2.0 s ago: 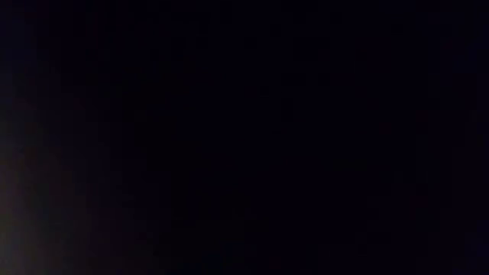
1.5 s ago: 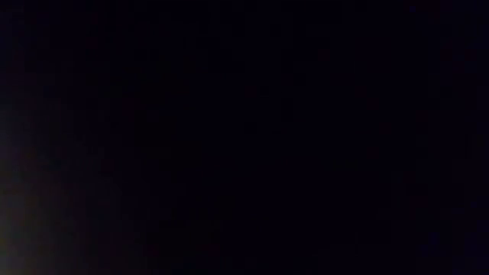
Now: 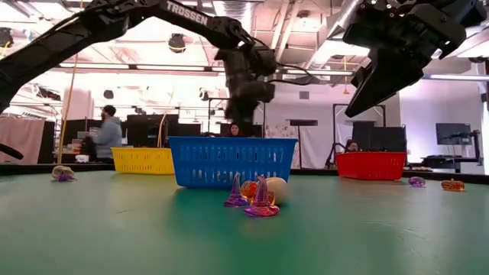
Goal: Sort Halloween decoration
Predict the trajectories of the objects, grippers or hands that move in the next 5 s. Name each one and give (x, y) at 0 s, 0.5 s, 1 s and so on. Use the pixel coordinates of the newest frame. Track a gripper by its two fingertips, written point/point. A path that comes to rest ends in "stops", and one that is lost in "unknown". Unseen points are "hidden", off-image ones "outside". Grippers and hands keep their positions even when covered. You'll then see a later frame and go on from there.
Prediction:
robot's left gripper: (250, 140)/(251, 138) (193, 118)/(195, 117) (158, 156)/(160, 155) (157, 150)/(162, 150) (116, 114)/(114, 105) (61, 110)/(48, 95) outside outside outside outside (102, 86)/(92, 82)
robot's right gripper: (352, 109)/(347, 114) (354, 111)/(348, 115) (353, 111)/(347, 115) (352, 110)/(346, 114) (345, 103)/(339, 107) (336, 92)/(330, 96) (314, 85)/(310, 88) (300, 73)/(298, 77) (297, 69)/(296, 74) (298, 69)/(297, 74) (303, 75)/(301, 80)

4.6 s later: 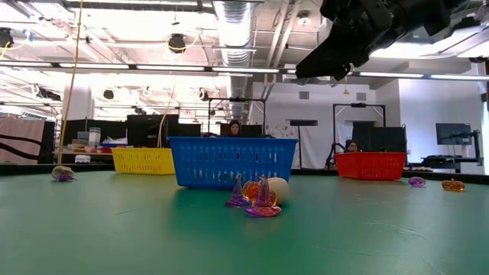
white toy skull: hidden (152, 60) (239, 108) hidden hidden hidden hidden hidden hidden hidden hidden
purple translucent witch hat: (416, 182) (416, 182) (416, 182) (416, 182) (416, 182) (416, 182) (416, 182) (416, 182) (415, 182) (408, 178) (366, 140)
robot's left gripper: outside (153, 68)/(146, 62) (236, 111)/(234, 108) (258, 133)/(257, 132) (192, 129)/(187, 129) (190, 84)/(191, 81) (180, 99)/(181, 97) (181, 96)/(182, 94) stops
robot's right gripper: (298, 69)/(297, 74) (306, 78)/(304, 83) (334, 96)/(328, 100) (344, 110)/(338, 113) (368, 137)/(364, 137) (398, 157)/(398, 155) (411, 160)/(410, 158) (419, 176)/(415, 174) (413, 181)/(410, 179) (409, 180)/(409, 180) (347, 117)/(347, 117)

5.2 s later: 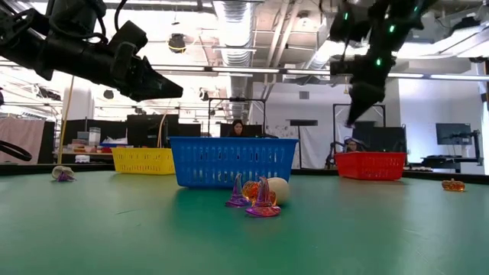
purple translucent witch hat: (349, 125) (362, 141) hidden hidden hidden hidden hidden hidden hidden hidden hidden
orange translucent pumpkin: (453, 186) (453, 186) (453, 186) (453, 186) (453, 186) (453, 186) (453, 186) (451, 184) (335, 114) (241, 107) (165, 119)
robot's left gripper: (182, 93)/(183, 90) (182, 93)/(183, 90) (182, 93)/(183, 90) (182, 93)/(183, 90) (182, 96)/(182, 93) (181, 96)/(182, 93) (182, 96)/(182, 93) (182, 96)/(182, 93) (182, 96)/(182, 93) (178, 88)/(180, 86) (162, 75)/(166, 73)
robot's right gripper: (349, 122)/(349, 122) (363, 138)/(363, 137) (371, 139)/(378, 138) (400, 136)/(406, 138) (439, 163)/(446, 162) (452, 183)/(460, 182) (445, 190)/(454, 190) (454, 192)/(458, 192) (334, 118)/(336, 123) (234, 84)/(237, 88) (167, 112)/(171, 115)

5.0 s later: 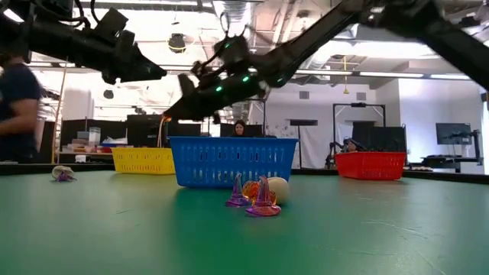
purple translucent witch hat: (64, 176) (64, 176) (64, 176) (64, 176) hidden hidden hidden (53, 176) (53, 176) (55, 176) (57, 175)
robot's left gripper: (162, 75)/(167, 72) (161, 77)/(166, 76) (165, 75)/(168, 72) (106, 125)/(97, 121) (82, 156)/(69, 156) (76, 179)/(58, 182) (68, 183)/(49, 187) (58, 185)/(37, 187) (82, 153)/(65, 153) (58, 173)/(39, 173) (61, 178)/(45, 180)
robot's right gripper: (169, 110)/(173, 113) (164, 119)/(172, 123) (240, 80)/(241, 86) (318, 58)/(310, 66) (342, 74)/(331, 82) (344, 77)/(331, 84) (343, 77)/(331, 84) stops

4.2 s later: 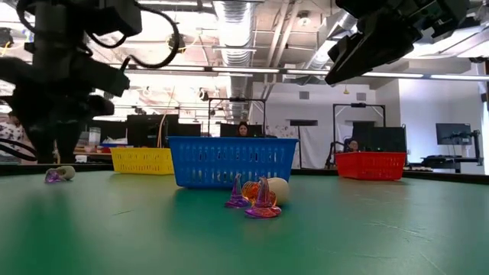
purple translucent witch hat: (53, 176) (56, 175) (58, 174) (109, 140) (305, 87) (364, 126) hidden hidden hidden hidden hidden
robot's left gripper: (65, 157)/(47, 156) (62, 178)/(44, 180) (56, 179)/(50, 179) (110, 141)/(110, 141) (300, 88)/(300, 88) (362, 125)/(362, 125) (361, 139)/(365, 137) (288, 98)/(292, 97) (184, 49)/(185, 47) (165, 63)/(165, 56) (155, 52)/(154, 46)
robot's right gripper: (340, 73)/(328, 80) (341, 74)/(329, 81) (341, 74)/(328, 81) (345, 80)/(334, 88) (397, 114)/(387, 119) (439, 131)/(429, 129) (439, 128)/(428, 126) (430, 122)/(420, 122) (317, 91)/(317, 92) (283, 132)/(288, 133) (269, 162)/(276, 163)

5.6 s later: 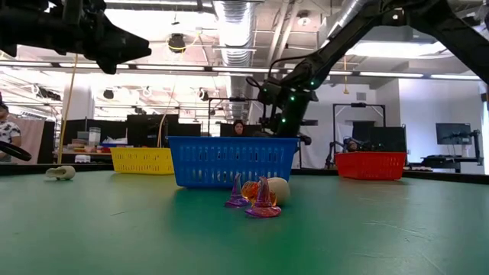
orange translucent pumpkin: hidden hidden hidden hidden (230, 130) (174, 129) hidden hidden hidden hidden hidden
robot's left gripper: (151, 51)/(149, 45) (151, 52)/(150, 46) (151, 52)/(149, 46) (151, 52)/(149, 46) (151, 51)/(149, 45) (150, 50)/(148, 44) (146, 52)/(144, 46) (145, 61)/(142, 55) (107, 113)/(96, 105) (84, 154)/(75, 151) (68, 179)/(61, 177)
robot's right gripper: (272, 164)/(279, 164) (276, 166)/(284, 166) (278, 176)/(285, 175) (278, 170)/(284, 169) (223, 124)/(229, 126) (165, 117)/(172, 120) (165, 128)/(176, 134) (227, 55)/(230, 66) (294, 11)/(285, 25) (332, 57)/(323, 70) (337, 60)/(327, 72)

